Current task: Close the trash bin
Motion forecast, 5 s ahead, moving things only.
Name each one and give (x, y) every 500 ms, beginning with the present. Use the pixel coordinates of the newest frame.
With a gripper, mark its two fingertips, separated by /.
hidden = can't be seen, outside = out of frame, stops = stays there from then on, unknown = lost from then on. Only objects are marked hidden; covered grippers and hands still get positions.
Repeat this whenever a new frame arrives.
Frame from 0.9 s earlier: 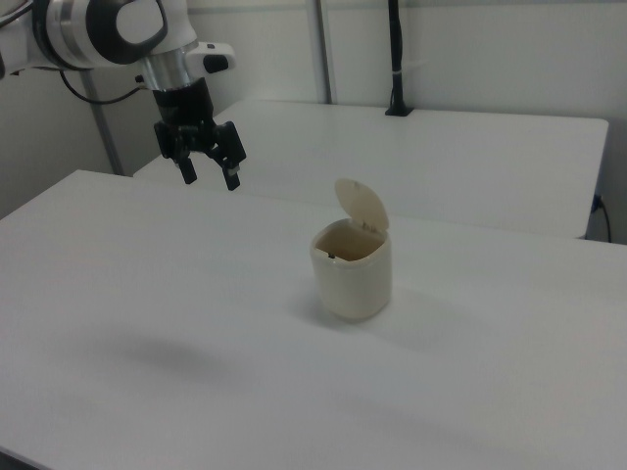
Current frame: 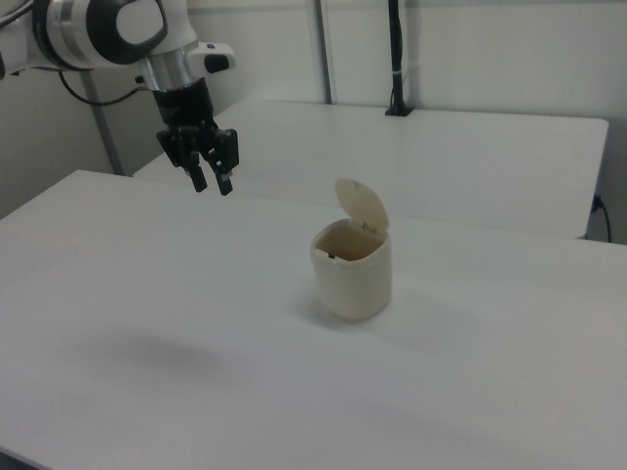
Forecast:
cream trash bin lid: (362, 206) (362, 206) (362, 206) (362, 206) (358, 215) (350, 238) stops
gripper: (230, 191)/(204, 188) (220, 192)/(220, 192) (305, 172)/(305, 172) (366, 150)/(366, 150) (367, 189)/(367, 189) (350, 243)/(350, 243) (349, 249)/(349, 248) (345, 237)/(344, 237) (282, 193)/(282, 193) (231, 185)/(231, 185) (219, 194)/(205, 193)

